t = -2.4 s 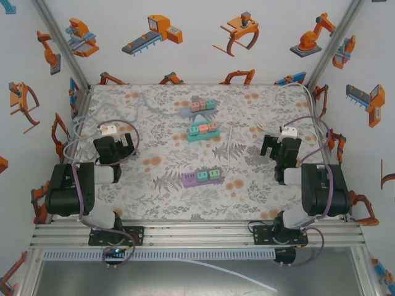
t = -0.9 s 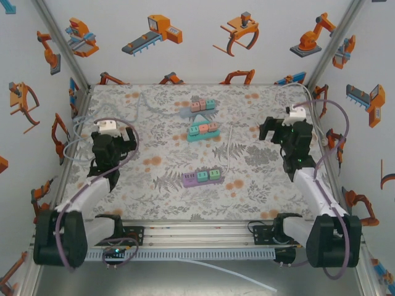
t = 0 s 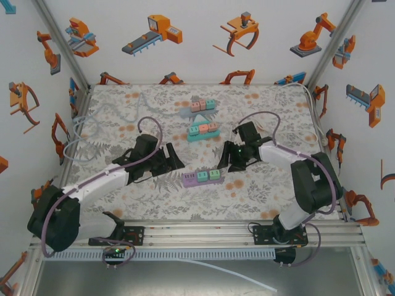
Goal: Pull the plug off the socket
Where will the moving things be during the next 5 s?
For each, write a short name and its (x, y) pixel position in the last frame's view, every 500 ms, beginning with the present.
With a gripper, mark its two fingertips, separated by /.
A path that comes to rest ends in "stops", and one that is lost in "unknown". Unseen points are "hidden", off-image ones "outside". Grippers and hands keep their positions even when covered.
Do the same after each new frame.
purple power strip: (202, 178) (199, 181) (197, 183) (197, 183) (197, 184) (196, 185) (197, 185) stops
green cube plug: (214, 175) (212, 178) (210, 179) (210, 180) (210, 181) (209, 181) (210, 181) (211, 181) (211, 179) (209, 171) (214, 149)
teal cube plug: (202, 176) (200, 179) stops
robot's left gripper: (167, 160)/(179, 156) (176, 171)/(185, 168) (172, 167)/(182, 164) (168, 167)/(179, 164) (171, 174)/(182, 171) (176, 176)/(187, 174) (176, 175)/(186, 173) (177, 175)/(187, 173) (179, 174)/(188, 173) (179, 174)/(188, 173) (175, 167)/(185, 167)
robot's right gripper: (220, 158)/(228, 161) (219, 166)/(224, 170) (226, 151)/(234, 152) (207, 169)/(212, 157) (205, 186)/(203, 174) (203, 184)/(201, 178) (203, 184)/(202, 177) (203, 184)/(202, 177) (204, 183)/(203, 176) (201, 173)/(201, 166) (208, 143)/(213, 139)

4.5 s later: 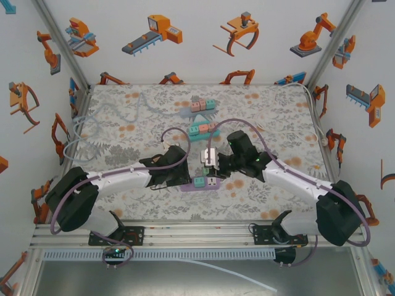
green cube plug: (209, 171) (214, 149) (238, 148) (239, 161) (240, 167) (240, 168) (241, 168) hidden hidden hidden hidden
robot's left gripper: (179, 174)/(188, 173) (175, 166)/(185, 167) (189, 155)/(201, 163) (190, 156)/(204, 167) (186, 155)/(201, 165) (183, 154)/(199, 163) (170, 154)/(190, 160) (161, 156)/(182, 158) (158, 158)/(178, 159) (174, 165)/(184, 165) (178, 168)/(186, 168)
robot's right gripper: (201, 173)/(201, 166) (208, 142)/(213, 138) (240, 135)/(244, 137) (244, 150)/(247, 154) (242, 155)/(246, 159) (245, 156)/(251, 162) (239, 135)/(248, 136) (199, 172)/(202, 160) (195, 187)/(194, 177) (193, 184)/(192, 178) (192, 183)/(192, 176)

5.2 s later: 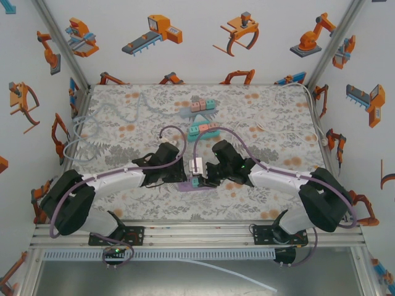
purple power strip: (197, 184) (198, 184) (199, 184) (199, 184) (199, 185) (200, 185) (201, 186) (191, 188) stops
teal cube plug: (197, 183) (198, 183) (198, 183) (198, 183) (198, 181) (198, 177) (198, 174) (212, 150) (252, 141) (256, 157) (259, 158)
robot's left gripper: (178, 169)/(186, 169) (180, 169)/(188, 169) (181, 168)/(189, 169) (181, 168)/(189, 169) (181, 168)/(189, 169) (182, 169)/(190, 170) (183, 171)/(192, 173) (170, 173)/(180, 175) (171, 161)/(185, 167) (170, 161)/(186, 171) (162, 157)/(181, 165)
robot's right gripper: (192, 183)/(192, 176) (193, 182)/(193, 176) (194, 182)/(194, 176) (193, 184)/(193, 175) (192, 183)/(192, 177) (193, 183)/(193, 177) (191, 176)/(192, 170) (210, 145)/(213, 141) (256, 130)/(260, 133) (261, 147)/(264, 153) (270, 143)/(276, 152)

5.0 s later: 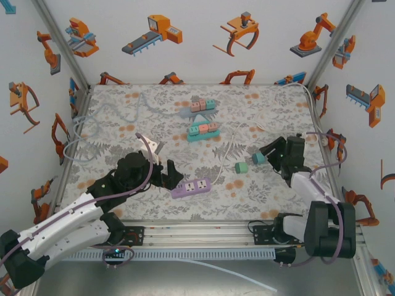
teal triangular socket: (202, 129) (202, 129) (202, 130) (199, 136) (194, 155) (191, 162) (191, 162) (190, 163) stops
dusty pink cube plug: (213, 127) (213, 127) (213, 127) (209, 134) (204, 154) (201, 162) (201, 162) (201, 162) stops
salmon cube plug: (204, 129) (204, 129) (203, 129) (199, 135) (194, 156) (191, 163) (191, 163) (190, 164) stops
turquoise cube plug: (194, 131) (194, 131) (194, 131) (190, 137) (184, 157) (180, 165) (180, 165) (180, 166) stops
robot's left gripper: (163, 157)/(181, 165) (153, 123)/(172, 121) (183, 110)/(192, 108) (188, 125)/(193, 123) (180, 147)/(185, 146) (174, 150)/(181, 149) (173, 141)/(183, 143) (172, 142)/(184, 146) (176, 139)/(186, 141) (182, 145)/(191, 146) (180, 147)/(188, 149)
robot's right gripper: (270, 143)/(276, 152) (223, 104)/(233, 105) (209, 112)/(216, 113) (205, 118)/(209, 119) (198, 142)/(203, 143) (201, 138)/(209, 138) (196, 155)/(199, 144) (194, 167)/(194, 158) (192, 166)/(191, 160) stops

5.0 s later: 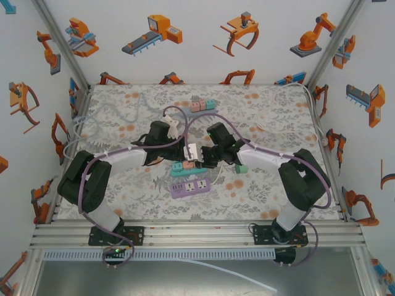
dusty pink cube plug: (198, 163) (197, 163) (198, 163) (198, 161) (199, 158) (199, 153) (197, 144) (216, 125) (240, 124) (246, 132) (247, 139)
robot's left gripper: (180, 147)/(188, 149) (179, 145)/(186, 147) (179, 145)/(187, 146) (182, 146)/(190, 148) (185, 146)/(193, 147) (184, 145)/(192, 146) (177, 146)/(186, 147) (170, 144)/(181, 145) (185, 148)/(199, 162) (181, 146)/(196, 161) (180, 146)/(195, 160)
robot's right gripper: (191, 166)/(190, 159) (190, 165)/(189, 159) (190, 165)/(190, 159) (192, 165)/(191, 158) (194, 164)/(193, 157) (189, 159)/(189, 152) (189, 144)/(190, 138) (216, 111)/(220, 110) (252, 110)/(255, 114) (251, 128)/(254, 132) (249, 135)/(253, 139)

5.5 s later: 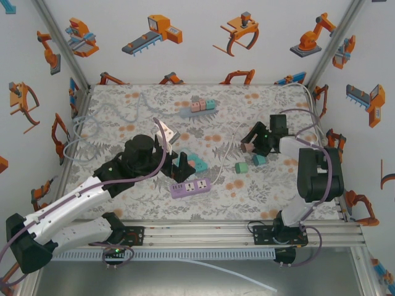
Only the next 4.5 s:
robot's left gripper: (180, 146)/(196, 160) (168, 143)/(187, 152) (154, 145)/(175, 149) (152, 146)/(173, 149) (150, 149)/(170, 149) (168, 151)/(180, 150) (175, 154)/(184, 153) stops
robot's right gripper: (249, 134)/(257, 142) (235, 122)/(247, 125) (196, 158)/(201, 142) (187, 174)/(185, 159) (183, 171)/(181, 164) stops

